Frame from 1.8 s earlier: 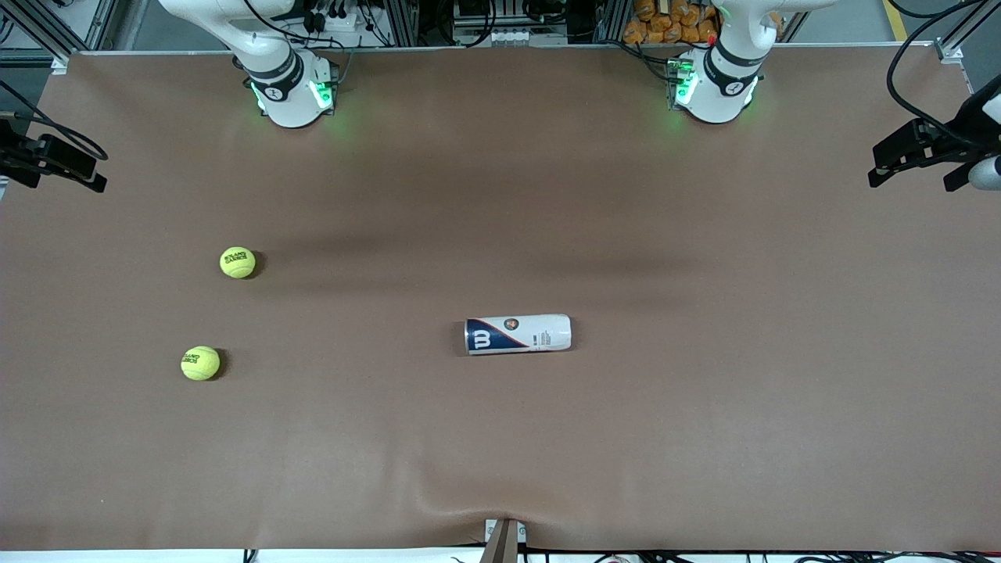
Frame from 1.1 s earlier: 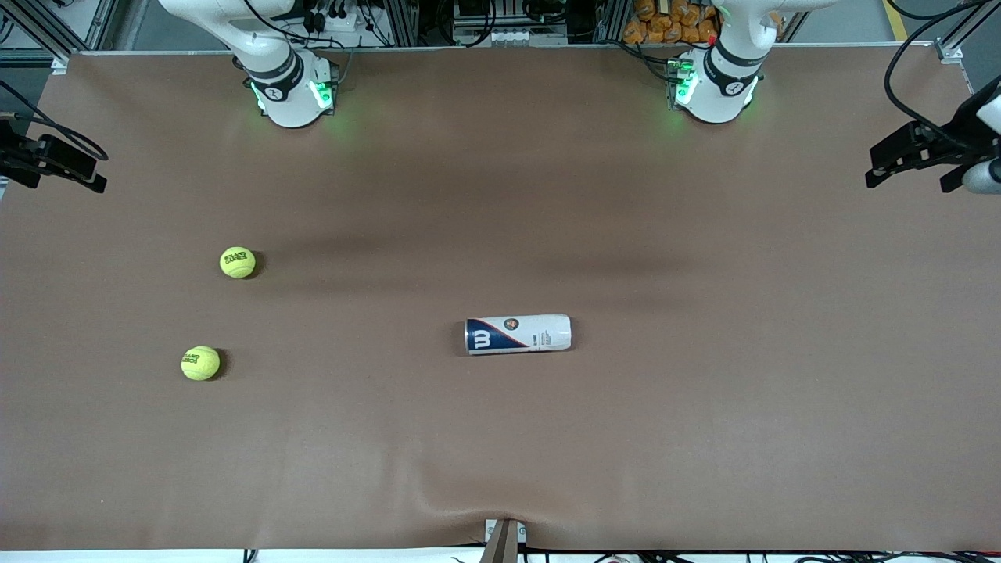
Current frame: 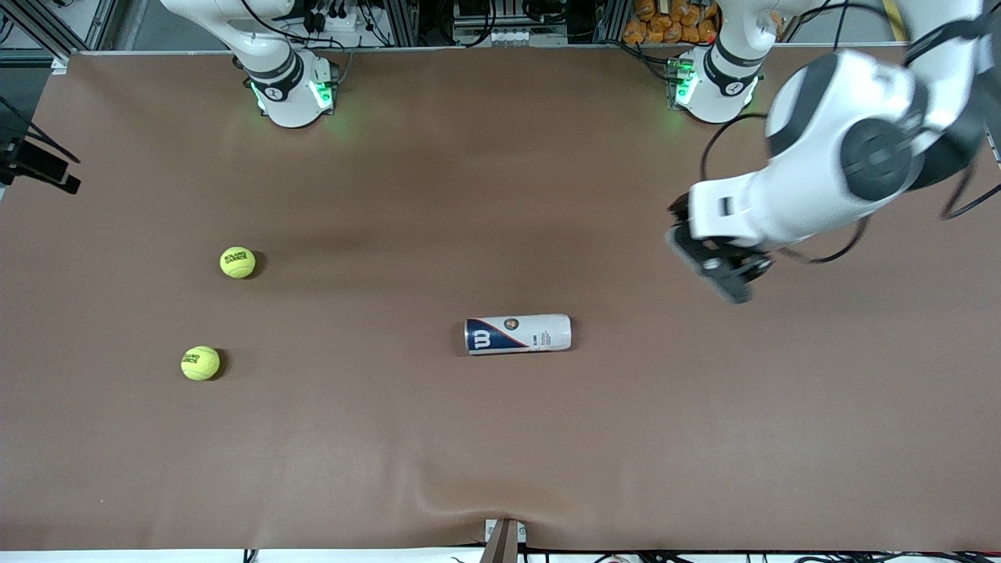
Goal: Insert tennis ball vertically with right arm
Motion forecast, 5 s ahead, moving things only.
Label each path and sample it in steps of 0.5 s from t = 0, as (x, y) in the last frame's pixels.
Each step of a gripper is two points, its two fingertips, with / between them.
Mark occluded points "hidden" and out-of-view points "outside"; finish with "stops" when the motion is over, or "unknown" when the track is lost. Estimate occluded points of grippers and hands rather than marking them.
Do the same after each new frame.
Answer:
white and blue tennis ball can: (518, 335) (518, 335) (518, 335) (518, 335) (518, 335) (518, 335) (518, 335) (518, 335) (518, 335) (510, 335) (482, 335)
robot's left gripper: (676, 228)/(717, 267) (603, 260)/(623, 308) (557, 272)/(566, 318) (536, 295)/(541, 339) (531, 307)/(535, 349) (533, 308)/(536, 349) (533, 311)/(536, 351) (534, 311)/(536, 350) (532, 318)/(533, 348) (530, 325)/(531, 351) (497, 321)/(500, 345)
robot's right gripper: (16, 180)/(77, 188) outside/(55, 187) outside/(56, 192) (1, 185)/(60, 196) (2, 178)/(59, 190) (1, 174)/(58, 187) (6, 163)/(63, 174) (32, 181)/(90, 191) (82, 224)/(136, 232) (100, 231)/(153, 237) (150, 280)/(195, 288)

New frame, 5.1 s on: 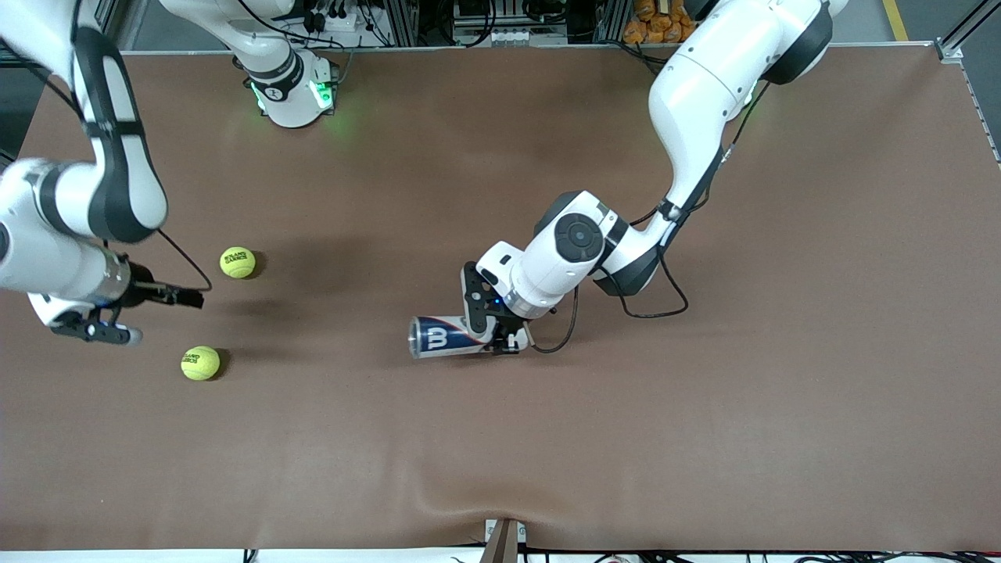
white and blue tennis ball can: (466, 335) (424, 328) (422, 332) (427, 328) (426, 318) (425, 295) (428, 289) (429, 288) (423, 279) stops
yellow tennis ball: (238, 263) (238, 263) (238, 263) (249, 257) (253, 253) (257, 252) (249, 253) (202, 263) (210, 275) (272, 276) (349, 264)
robot's left gripper: (483, 323)/(487, 347) (441, 315)/(449, 342) (437, 323)/(444, 349) (438, 318)/(443, 345) (434, 310)/(437, 336) (424, 285)/(422, 312) (435, 291)/(434, 318) (429, 283)/(429, 308) (424, 274)/(423, 300) stops
robot's right gripper: (153, 295)/(198, 302) (171, 288)/(214, 295) (208, 271)/(246, 277) (226, 262)/(262, 266) (233, 252)/(269, 255) (242, 248)/(275, 251) (245, 249)/(270, 250) (190, 257)/(218, 259) (203, 274)/(231, 276) (281, 271)/(313, 274) (349, 260)/(380, 272)

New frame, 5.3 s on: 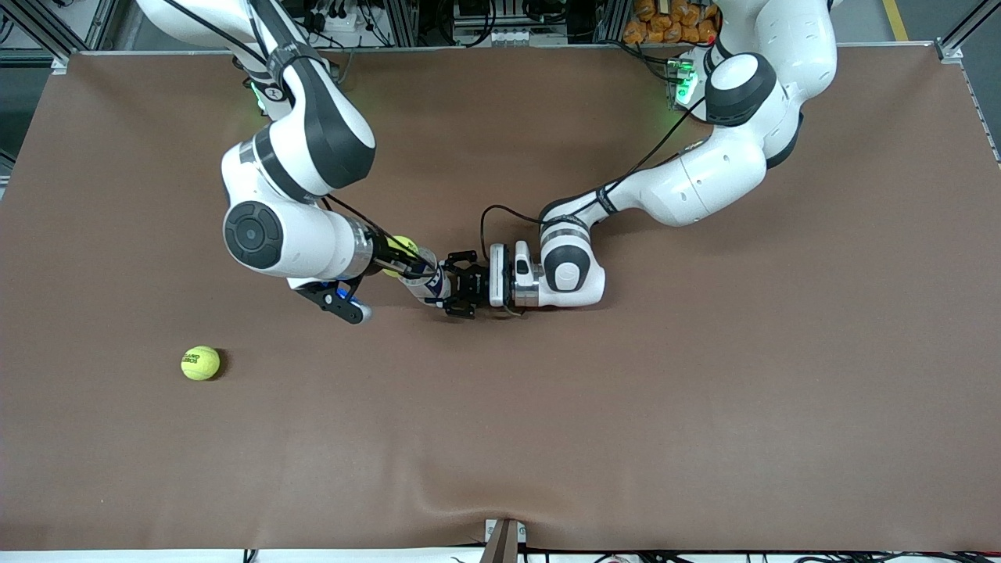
yellow tennis ball: (400, 257) (410, 261) (419, 268) (424, 276) stops
robot's right gripper: (390, 248)/(418, 263) (408, 252)/(436, 268) (404, 255)/(432, 271) (395, 252)/(435, 274) (318, 270)/(360, 291) (224, 295)/(269, 307) (174, 332)/(218, 334) (168, 353)/(210, 355) (172, 356)/(210, 363) stops

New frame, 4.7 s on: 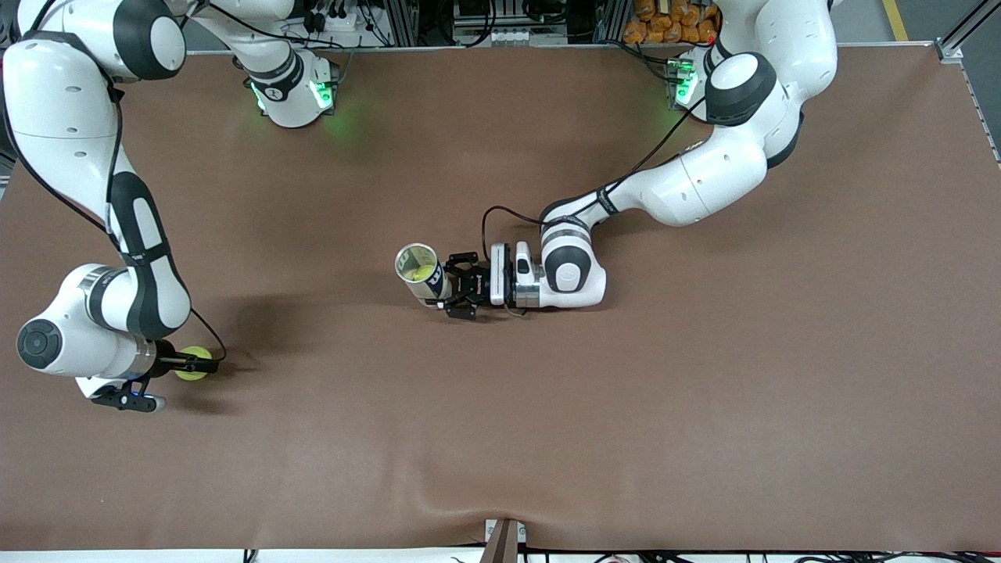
yellow tennis ball: (192, 363) (190, 364) (235, 329) (280, 294) (326, 264) (375, 260) (411, 257) (414, 261) (417, 266) (420, 270) (423, 273)
robot's right gripper: (174, 360)/(212, 366) (181, 364)/(207, 369) (173, 364)/(201, 367) (211, 318)/(242, 324) (317, 257)/(347, 270) (378, 251)/(405, 268) (399, 251)/(425, 268) (394, 246)/(432, 270) (391, 249)/(429, 273) (373, 255)/(411, 282) (305, 265)/(344, 288)

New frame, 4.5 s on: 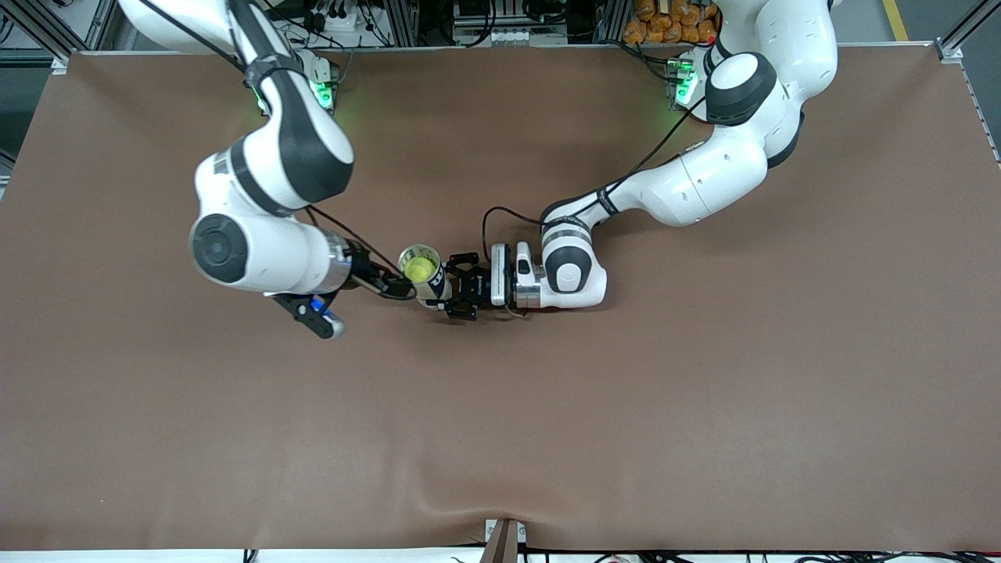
robot's left gripper: (427, 273)/(426, 303) (433, 269)/(431, 309) (433, 271)/(431, 311) (450, 273)/(449, 314) (473, 265)/(472, 306) (512, 266)/(512, 307) (569, 279)/(564, 322) (621, 295)/(614, 340) (665, 301)/(660, 347) (685, 290)/(687, 334) (705, 257)/(729, 301)
robot's right gripper: (369, 255)/(407, 282) (304, 265)/(343, 289) (289, 270)/(329, 291) (256, 276)/(298, 294) (227, 274)/(272, 287) (187, 263)/(237, 272) (100, 229)/(155, 233) (64, 193)/(129, 195) (49, 194)/(117, 194) (50, 207)/(115, 210) (58, 209)/(122, 211)

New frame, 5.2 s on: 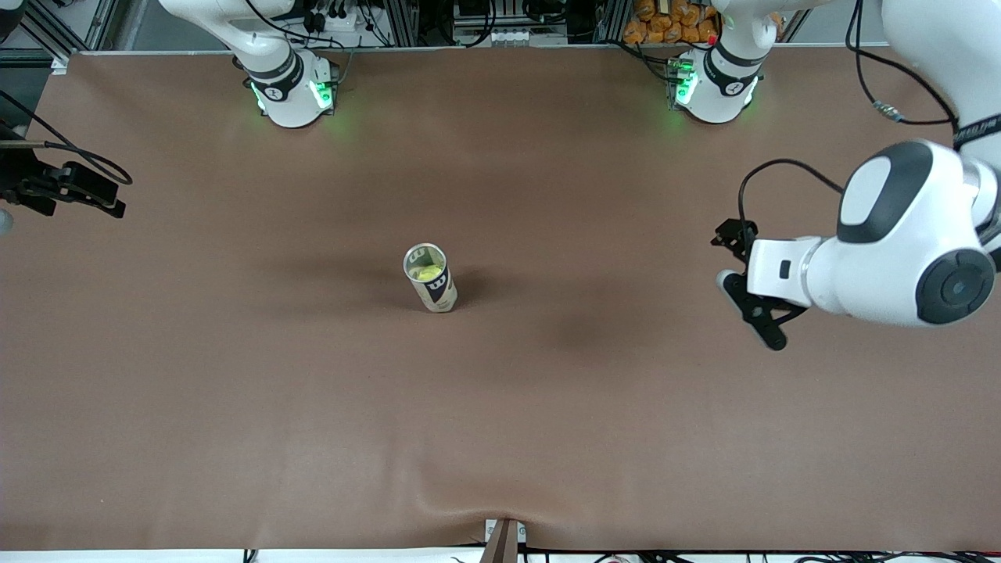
robot's left gripper: (715, 242)/(746, 283) (744, 216)/(798, 238) (852, 216)/(914, 218) (899, 144)/(969, 139) (894, 141)/(963, 133) (879, 174)/(948, 169) (866, 205)/(934, 202) stops

